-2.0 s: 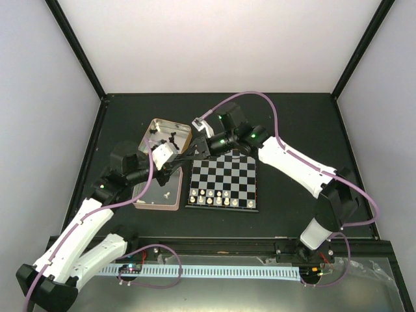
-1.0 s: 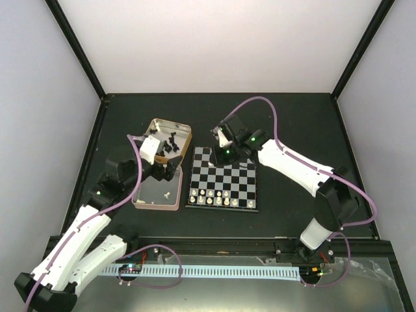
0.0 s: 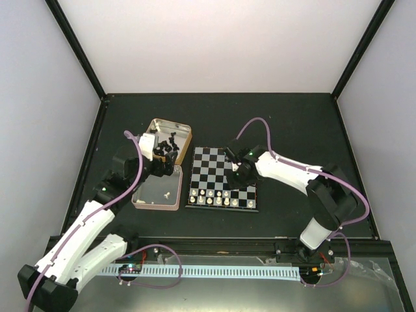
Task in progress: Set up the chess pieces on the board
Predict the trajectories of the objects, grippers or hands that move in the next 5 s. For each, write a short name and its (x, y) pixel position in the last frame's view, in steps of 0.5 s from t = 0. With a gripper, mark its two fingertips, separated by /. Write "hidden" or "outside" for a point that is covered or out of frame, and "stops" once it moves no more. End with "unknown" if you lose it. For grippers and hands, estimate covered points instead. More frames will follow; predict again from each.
white pawn: (167, 195) (167, 195) (167, 195) (167, 195) hidden hidden hidden hidden (180, 154) (180, 147) (182, 148)
left gripper: (169, 153)/(176, 153) (171, 155)/(177, 155) (171, 161)/(176, 164) (167, 179)/(167, 189) (166, 191)/(165, 197) (167, 192)/(165, 197) (167, 191)/(165, 195) (169, 178)/(168, 181) (178, 154)/(181, 156) (177, 148)/(179, 150) (177, 150)/(180, 153)
right gripper: (232, 187)/(235, 189) (232, 191)/(237, 191) (230, 187)/(237, 188) (228, 179)/(234, 181) (228, 178)/(234, 181) (228, 176)/(233, 179) (227, 173)/(233, 177) (220, 160)/(223, 166) (188, 142)/(192, 147) (176, 145)/(179, 151) (177, 147)/(179, 151)

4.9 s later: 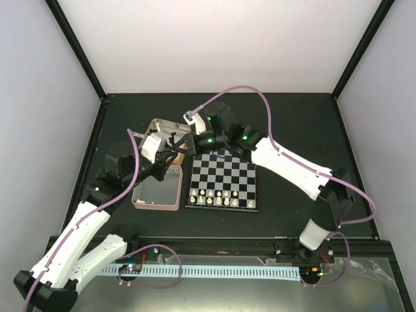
white pawn: (182, 147) (185, 152) hidden hidden hidden hidden (242, 194) stops
left gripper: (177, 149)/(179, 152) (177, 157)/(181, 160) (175, 160)/(179, 162) (177, 159)/(181, 161) (176, 158)/(180, 160) (176, 160)/(180, 163) (172, 174)/(173, 181) (155, 191)/(155, 196) (139, 170)/(137, 175) (133, 167)/(131, 173) (134, 173)/(132, 178)
right gripper: (176, 146)/(178, 150) (185, 149)/(186, 153) (226, 175)/(228, 177) (239, 188)/(243, 189) (239, 194)/(243, 194) (238, 193)/(244, 193) (237, 182)/(243, 184) (237, 176)/(243, 178) (237, 172)/(244, 173) stops

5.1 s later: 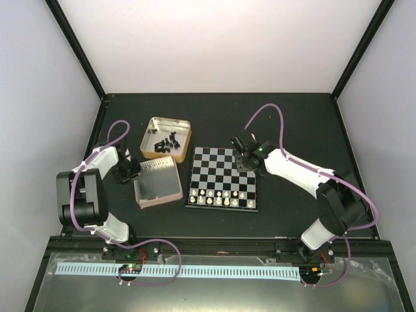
white pawn: (157, 198) (163, 193) (163, 193) (166, 191) (171, 180) (174, 170) (174, 170) (174, 170) (174, 170) (173, 169) hidden
white knight: (144, 201) (155, 200) (155, 200) (157, 198) (167, 188) (174, 179) stops
pink metal tin: (158, 182) (158, 180) (157, 180) (156, 179) (157, 173) stops
gold tin with black chess pieces: (166, 139) (170, 131) stops
left gripper: (135, 175)/(133, 180) (136, 180)/(132, 188) (136, 173)/(128, 182) (135, 164)/(127, 171) (136, 166)/(130, 173) (138, 172)/(134, 179) (145, 173)/(142, 181) (160, 167)/(157, 176) (172, 163)/(169, 173) (175, 165)/(173, 172) (171, 165)/(170, 168)

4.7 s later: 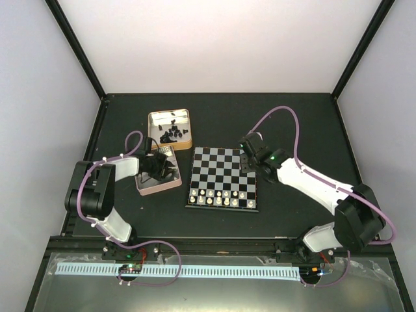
white pawn: (173, 168) hidden (197, 152) (207, 159) (208, 163) hidden hidden hidden hidden hidden hidden
left gripper: (174, 166)/(174, 170) (168, 163)/(166, 166) (191, 152)/(190, 156) (206, 156)/(205, 159) (208, 160)/(207, 163) (208, 162)/(207, 165) (207, 163)/(207, 166) (207, 163)/(206, 166) (208, 167)/(208, 170) (212, 169)/(211, 173) (224, 173)/(223, 176)
right gripper: (242, 172)/(248, 172) (240, 171)/(246, 173) (209, 164)/(215, 172) (203, 163)/(206, 171) (204, 163)/(206, 171) (204, 163)/(207, 170) (203, 164)/(206, 170) (203, 164)/(206, 170) (205, 167)/(208, 174) (217, 166)/(220, 174) (252, 159)/(251, 169)

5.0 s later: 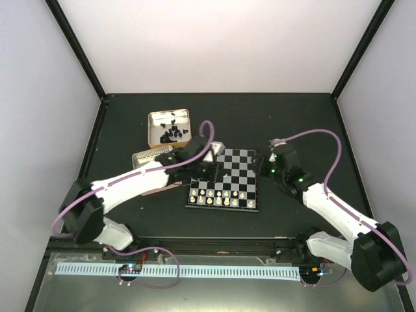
white knight: hidden hidden hidden hidden hidden hidden (176, 179) (176, 179) (176, 179) (176, 177) (182, 166)
left gripper: (225, 173)/(224, 176) (248, 189)/(245, 192) (250, 193)/(247, 196) (252, 194)/(249, 197) (253, 193)/(248, 198) (241, 184)/(236, 190) (185, 160)/(184, 166) (164, 155)/(163, 162) (163, 151)/(159, 156) (159, 152)/(154, 156) (154, 157)/(148, 160)
right gripper: (255, 159)/(254, 169) (277, 163)/(274, 172) (277, 165)/(274, 174) (278, 166)/(274, 175) (278, 166)/(274, 175) (273, 164)/(270, 173) (263, 159)/(262, 169) (248, 157)/(248, 166) (242, 154)/(244, 162) stops

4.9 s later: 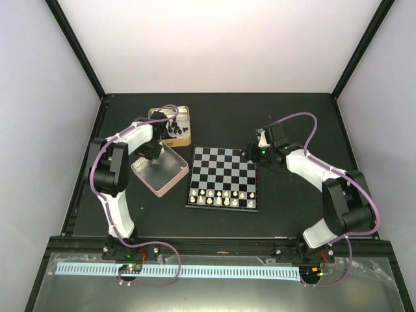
white knight: (182, 168) (179, 157) (178, 156) (178, 157) (178, 158) (180, 155) (177, 157) (192, 150) hidden hidden (210, 162)
left gripper: (155, 155)/(149, 159) (149, 165)/(142, 168) (155, 158)/(147, 161) (172, 148)/(167, 155) (179, 151)/(175, 160) (181, 152)/(179, 157) (176, 154)/(175, 158) (191, 148)/(190, 151) (204, 150)/(203, 153) (214, 152)/(211, 157) (217, 155)/(211, 162)
right gripper: (242, 152)/(244, 160) (241, 152)/(244, 160) (240, 152)/(242, 160) (239, 152)/(242, 160) (239, 152)/(242, 160) (240, 152)/(242, 160) (239, 152)/(242, 160) (209, 157)/(213, 164) (208, 156)/(211, 163) (208, 158)/(211, 163) (211, 163)/(212, 167)

